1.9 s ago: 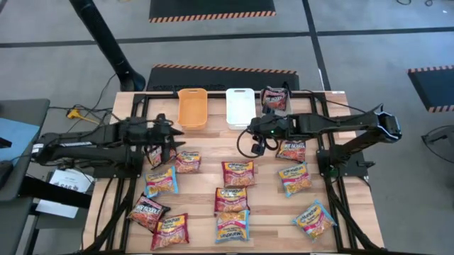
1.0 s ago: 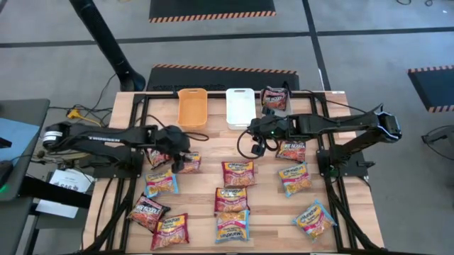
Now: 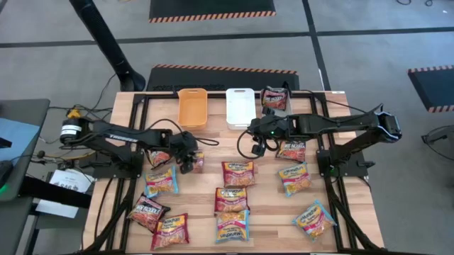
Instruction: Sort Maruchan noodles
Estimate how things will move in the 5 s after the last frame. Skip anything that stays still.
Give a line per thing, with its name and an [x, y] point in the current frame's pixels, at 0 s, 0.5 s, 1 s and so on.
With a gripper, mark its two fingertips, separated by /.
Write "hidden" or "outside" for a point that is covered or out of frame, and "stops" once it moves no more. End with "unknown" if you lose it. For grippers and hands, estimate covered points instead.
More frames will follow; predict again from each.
red Maruchan noodle packet: [191, 162] [193, 163] [196, 164] [199, 164] [201, 157] [195, 128] [187, 95] [189, 88] [192, 91] [192, 93] [192, 95]
robot's left gripper: [190, 156]/[191, 162] [192, 161]/[192, 162] [198, 163]/[198, 163] [203, 163]/[203, 163] [204, 154]/[204, 154] [199, 123]/[199, 123] [188, 94]/[188, 94] [193, 86]/[193, 86] [195, 91]/[195, 91] [195, 93]/[195, 93] [194, 93]/[195, 95]

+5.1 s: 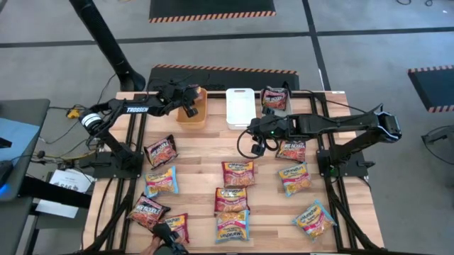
robot's left gripper: [194, 93]/[195, 96] [196, 94]/[198, 98] [196, 95]/[198, 99] [193, 92]/[196, 97] [195, 111]/[196, 116] [196, 113]/[197, 118] stops
robot's right gripper: [246, 132]/[247, 127] [246, 132]/[247, 127] [246, 132]/[247, 127] [246, 133]/[247, 128] [251, 138]/[254, 129] [273, 160]/[276, 150] [288, 181]/[292, 171] [293, 185]/[296, 175] [294, 185]/[299, 176] [294, 184]/[300, 176] [292, 183]/[296, 178]

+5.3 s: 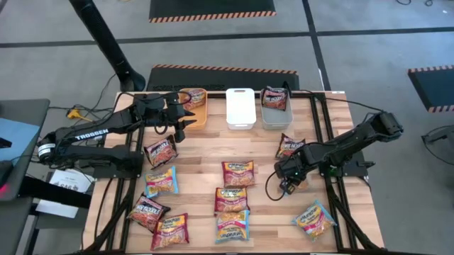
blue Maruchan noodle packet: [294, 180] [282, 166] [266, 143] [250, 120] [244, 98] [246, 76] [240, 77] [241, 87] [243, 89] [243, 92] [242, 96]
robot's right gripper: [292, 182]/[292, 181] [282, 182]/[282, 182] [265, 165]/[265, 165] [249, 131]/[249, 131] [245, 88]/[245, 88] [248, 64]/[248, 64] [239, 81]/[239, 81] [240, 90]/[240, 90] [241, 92]/[241, 92] stops

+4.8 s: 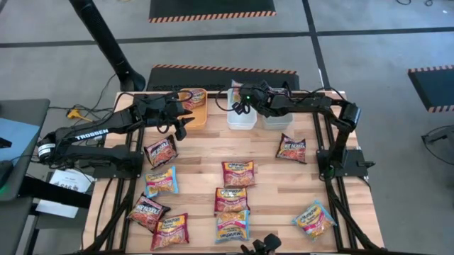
robot's left gripper: [192, 112]/[194, 117] [192, 113]/[194, 117] [192, 112]/[194, 117] [189, 107]/[191, 113] [187, 108]/[191, 115] [185, 124]/[186, 132] [181, 154]/[181, 162] [178, 183]/[178, 191] [173, 203]/[173, 212] [169, 215]/[170, 224] [176, 224]/[177, 233]
robot's right gripper: [242, 92]/[244, 90] [239, 95]/[241, 93] [232, 104]/[233, 101] [239, 106]/[240, 103] [248, 104]/[249, 101] [260, 104]/[261, 101] [262, 116]/[264, 113] [260, 126]/[261, 122] [260, 130]/[261, 126] [259, 135]/[261, 131] [261, 136]/[262, 132]

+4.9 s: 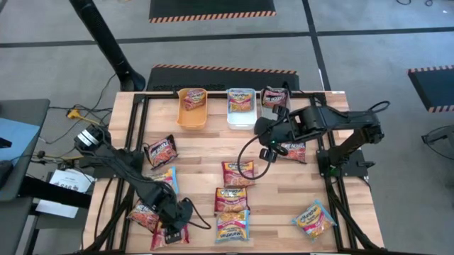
red Maruchan noodle packet: [170, 232] [171, 234] [171, 236] [173, 237] [178, 233] [185, 214] [192, 184] [193, 177] stops
robot's left gripper: [176, 225]/[177, 234] [174, 224]/[177, 232] [172, 224]/[175, 233] [172, 222]/[175, 228] [180, 224]/[180, 224] [190, 202]/[190, 202] [193, 175]/[193, 175] [194, 170]/[195, 171] [196, 170]/[198, 174] [187, 163]/[189, 167] [174, 173]/[177, 177]
robot's right gripper: [260, 135]/[261, 132] [262, 139]/[263, 135] [261, 139]/[262, 136] [261, 139]/[262, 136] [261, 139]/[262, 135] [261, 139]/[262, 135] [261, 139]/[262, 135] [261, 139]/[262, 135] [261, 139]/[262, 135] [261, 140]/[262, 136] [261, 148]/[262, 144]

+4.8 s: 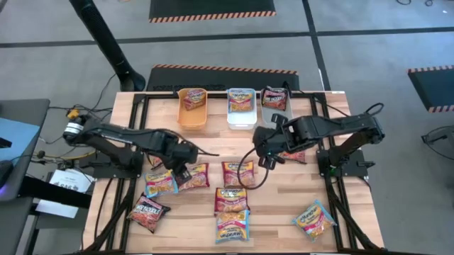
robot's left gripper: [179, 167]/[182, 172] [179, 182]/[181, 186] [181, 180]/[184, 184] [182, 176]/[185, 180] [182, 177]/[184, 181] [181, 178]/[184, 182] [181, 178]/[184, 182] [181, 179]/[184, 183] [183, 178]/[185, 181] [181, 178]/[184, 182] [186, 176]/[189, 179]
robot's right gripper: [261, 143]/[262, 140] [250, 168]/[251, 164] [229, 174]/[230, 171] [224, 165]/[226, 163] [215, 159]/[215, 156] [209, 173]/[209, 170] [206, 174]/[206, 170] [211, 176]/[208, 169] [209, 180]/[203, 172] [209, 180]/[203, 172] [213, 179]/[207, 172]

